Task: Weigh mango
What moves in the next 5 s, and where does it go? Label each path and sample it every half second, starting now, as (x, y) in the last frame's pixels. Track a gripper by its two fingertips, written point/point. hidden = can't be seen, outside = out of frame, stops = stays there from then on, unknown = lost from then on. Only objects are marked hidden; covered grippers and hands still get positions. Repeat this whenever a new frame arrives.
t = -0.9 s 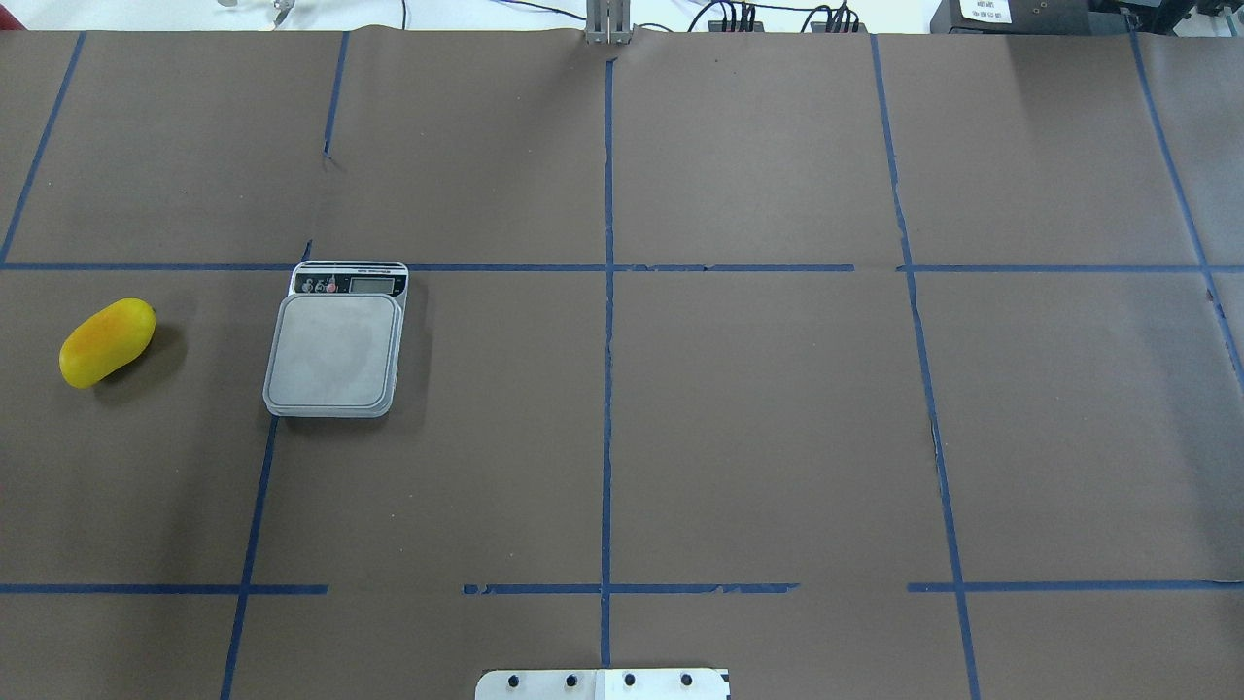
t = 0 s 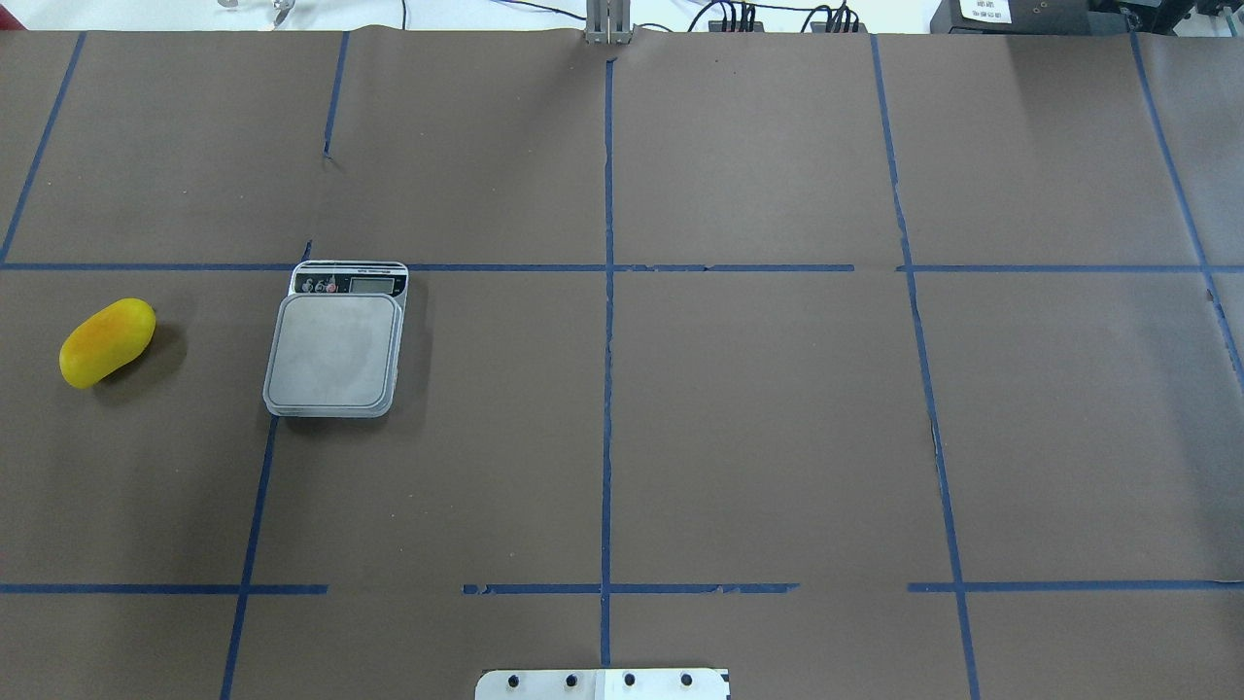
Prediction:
yellow mango: (107, 342) (107, 342) (107, 342) (107, 342) (107, 342) (107, 342) (107, 342) (108, 344) (112, 334) (47, 266) (32, 181)
black robot gripper: outside outside (103, 266)/(8, 262) (126, 286)/(38, 278) (147, 325)/(63, 315) (141, 339)/(61, 328) (144, 354)/(67, 340) (140, 358)/(78, 346) (145, 349)/(85, 336) (81, 286)/(20, 268) (77, 202)/(0, 183)

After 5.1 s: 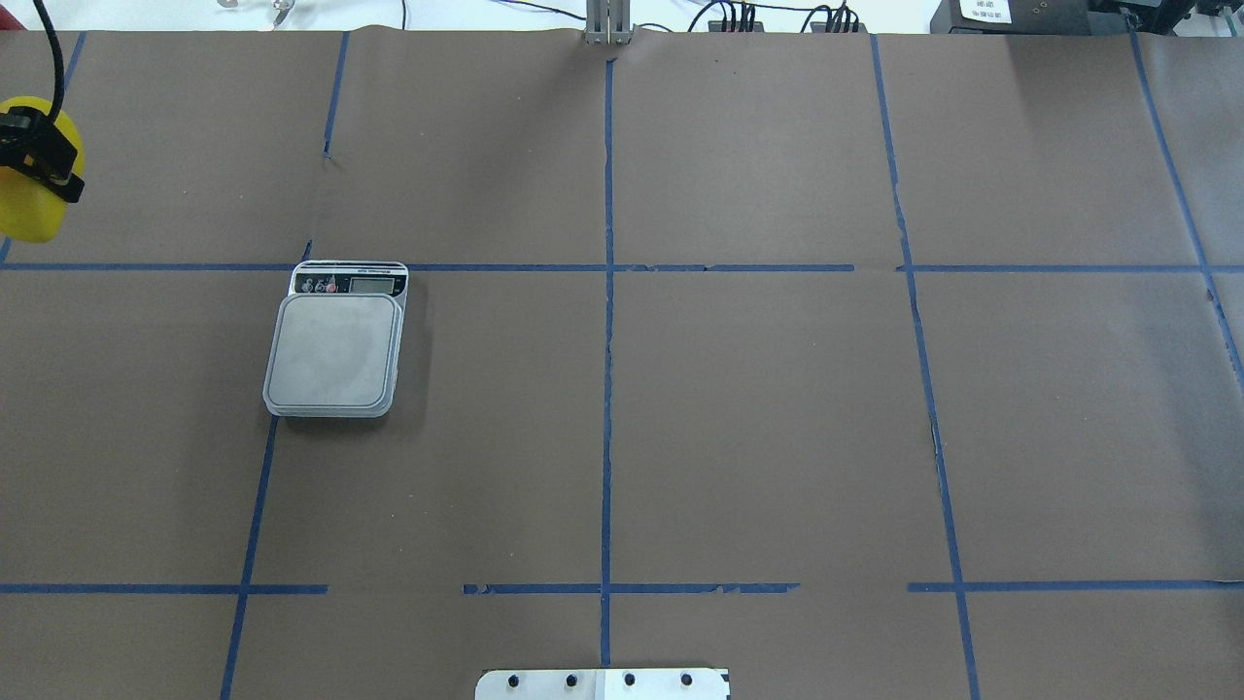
yellow mango: (33, 169) (237, 265) (296, 302) (323, 339) stops
black robot gripper: (80, 191)/(0, 171) (280, 279)/(206, 265) (333, 313)/(268, 302) (357, 348)/(295, 336) (369, 344)/(291, 333) (314, 267)/(261, 251) (161, 171)/(107, 154) outside outside outside outside

